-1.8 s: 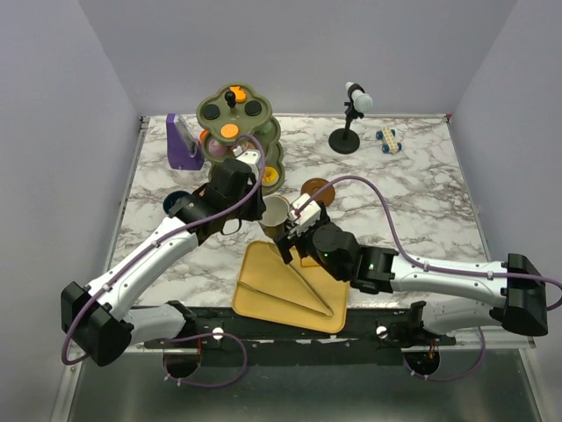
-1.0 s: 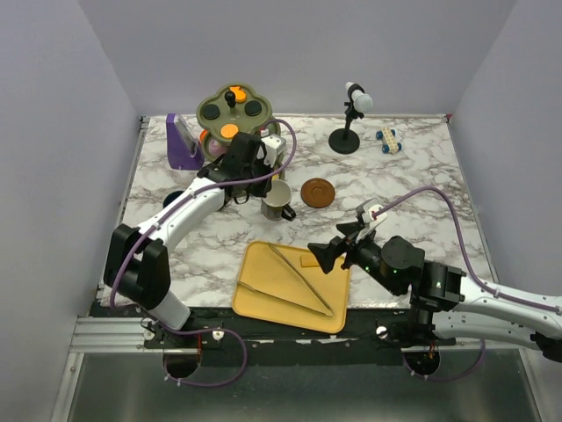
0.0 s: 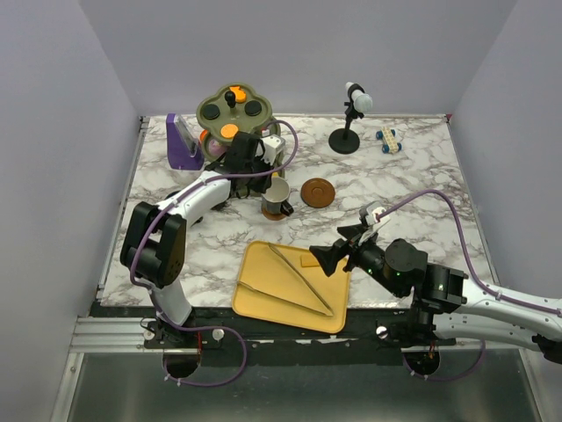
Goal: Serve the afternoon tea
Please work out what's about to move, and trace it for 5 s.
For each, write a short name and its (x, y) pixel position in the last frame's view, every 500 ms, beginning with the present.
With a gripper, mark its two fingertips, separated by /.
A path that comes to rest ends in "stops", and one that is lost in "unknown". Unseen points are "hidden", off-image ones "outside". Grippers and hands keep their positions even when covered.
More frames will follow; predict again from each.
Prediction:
dark blue mug: (184, 209) hidden hidden hidden hidden (184, 209) (184, 209) (181, 207) (202, 209) (231, 212) (249, 201)
robot's left gripper: (269, 183)/(271, 183) (269, 184)/(271, 185) (262, 175)/(278, 182) (228, 178)/(254, 186) (164, 217)/(190, 201) (158, 226)/(174, 209) (159, 216)/(169, 206) (166, 212)/(166, 212) (155, 198)/(155, 198) (210, 209)/(210, 209) (234, 204)/(234, 204)
robot's right gripper: (311, 246)/(336, 229) (313, 246)/(337, 229) (313, 246)/(338, 229) (312, 246)/(337, 229) (311, 248)/(335, 231) (310, 250)/(334, 233) (310, 250)/(334, 233) (311, 250)/(335, 232) (306, 252)/(329, 234) (286, 244)/(309, 221) (271, 249)/(291, 225)

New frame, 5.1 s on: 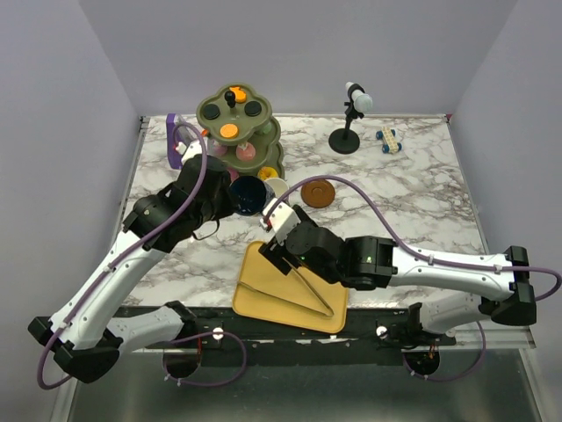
dark blue mug: (251, 196) (261, 195) (260, 195) (259, 196) (259, 197) (262, 197) (274, 194) (287, 192) (306, 183) (327, 172) (319, 170)
robot's left gripper: (236, 198)/(236, 198) (246, 202)/(246, 202) (249, 203)/(249, 203) (245, 201)/(245, 201) (246, 197)/(246, 197) (244, 198)/(247, 198) (237, 195)/(267, 187) (226, 186)/(258, 176) (171, 205)/(198, 193) (185, 236)/(208, 227) (187, 241)/(209, 232)
robot's right gripper: (271, 248)/(290, 224) (274, 227)/(293, 206) (272, 219)/(285, 205) (270, 217)/(282, 203) (274, 211)/(278, 207) (275, 211)/(279, 207) (285, 212)/(289, 208) (300, 210)/(304, 206) (338, 187)/(342, 185) (331, 188)/(335, 187) (323, 185)/(327, 185)

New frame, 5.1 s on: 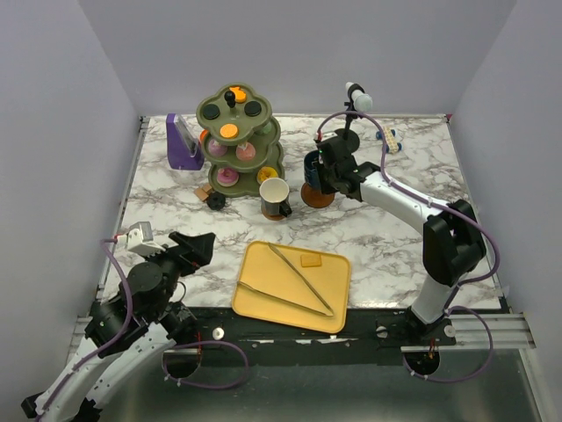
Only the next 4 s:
dark blue mug: (317, 170) (317, 174) (318, 179) stops
robot's left gripper: (189, 242)/(211, 233) (197, 247)/(219, 238) (202, 248)/(224, 239) (203, 249)/(225, 241) (203, 249)/(226, 241) (197, 251)/(220, 242) (199, 253)/(223, 241) (191, 246)/(214, 227) (191, 242)/(219, 227)
robot's right gripper: (323, 186)/(327, 185) (324, 191)/(327, 190) (323, 194)/(327, 193) (322, 195)/(326, 195) (317, 200)/(334, 196) (333, 178)/(361, 177) (354, 217)/(379, 223) (361, 203)/(380, 217) (347, 202)/(365, 215)

